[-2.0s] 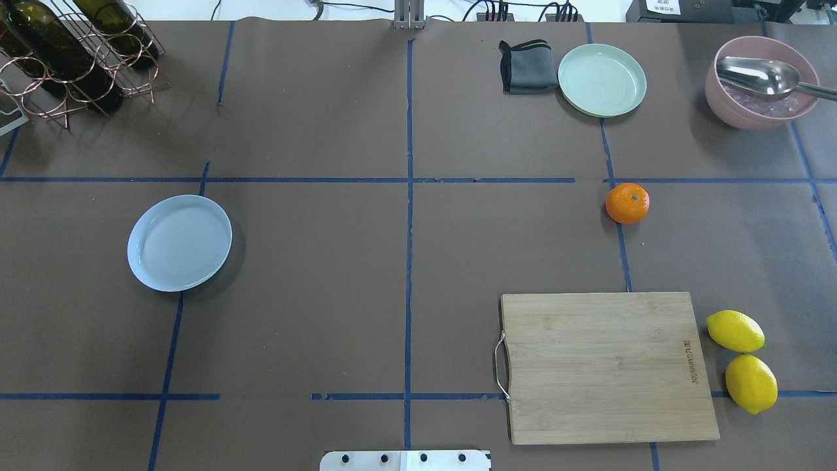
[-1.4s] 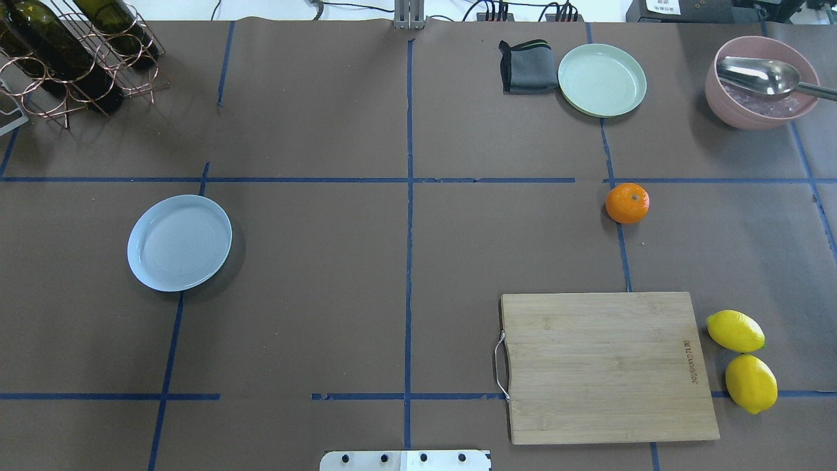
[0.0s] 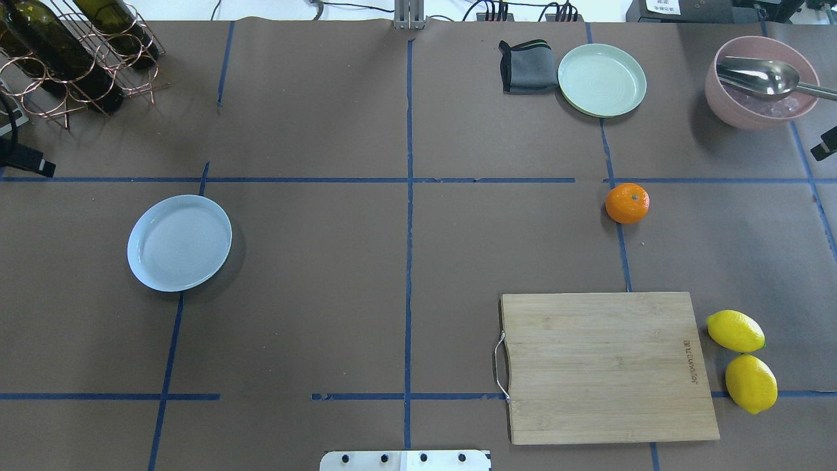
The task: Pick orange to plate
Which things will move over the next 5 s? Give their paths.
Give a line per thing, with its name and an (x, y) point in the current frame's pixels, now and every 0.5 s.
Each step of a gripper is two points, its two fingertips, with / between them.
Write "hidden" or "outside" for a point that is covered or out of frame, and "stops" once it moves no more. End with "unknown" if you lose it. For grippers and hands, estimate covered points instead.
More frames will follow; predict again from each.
light blue plate: (179, 243) (179, 243) (179, 243) (186, 242) (219, 227) (304, 182) (380, 193) (402, 206) stops
robot's left gripper: (12, 169)/(60, 175) (83, 217)/(124, 219) (117, 239)/(151, 239) (137, 239)/(151, 239) (165, 227)/(166, 227) (259, 182)/(260, 182) (341, 196)/(341, 196) (360, 211)/(365, 210) (324, 195)/(356, 193) (178, 137)/(223, 149) outside
robot's right gripper: (815, 156)/outside (809, 159)/outside (809, 160)/outside (810, 161)/outside (810, 161)/outside (809, 160)/outside (809, 160)/outside (809, 160)/outside (809, 160)/outside (790, 154)/(836, 142) (732, 147)/(780, 138)

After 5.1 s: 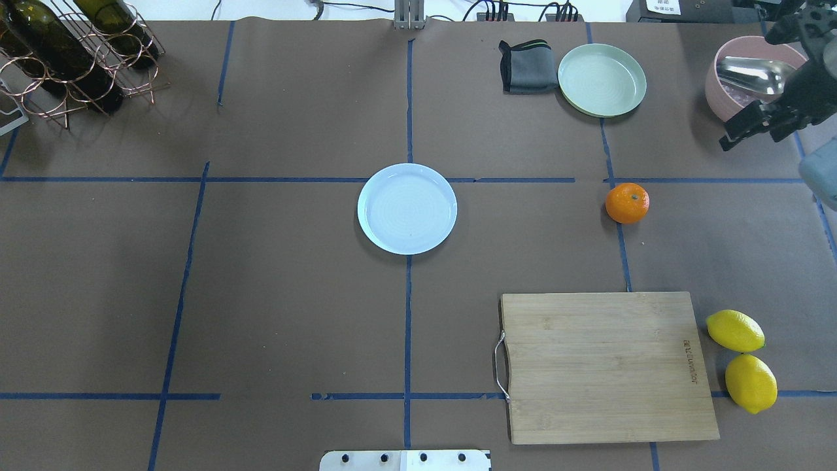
orange: (628, 203) (628, 203) (628, 203) (628, 203) (628, 203) (594, 189) (516, 175) (434, 194) (408, 208) stops
robot's right gripper: (725, 147)/(772, 138) (668, 163)/(714, 155) (622, 184)/(665, 176) (606, 194)/(648, 186) (602, 210)/(643, 200) (580, 199)/(615, 191) (495, 179)/(533, 174) (408, 192)/(446, 194) (390, 210)/(427, 212) (387, 193)/(434, 195) (496, 105)/(544, 102)

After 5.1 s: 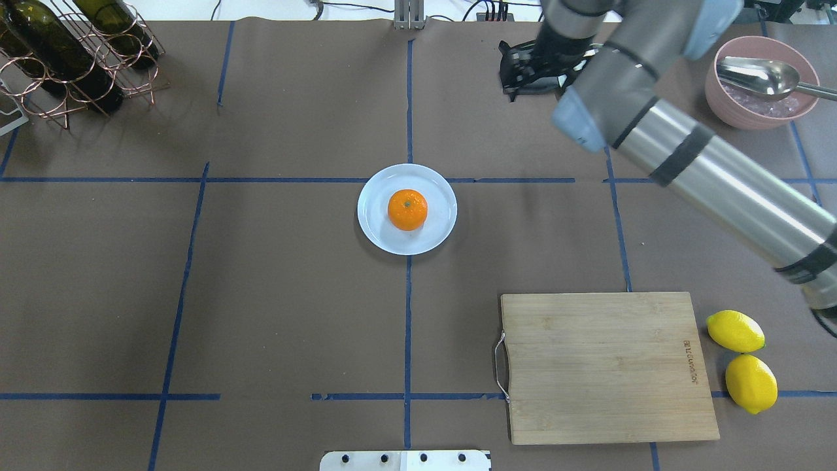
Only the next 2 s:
robot's right gripper: (519, 97)/(567, 94) (744, 71)/(786, 57) outside outside outside

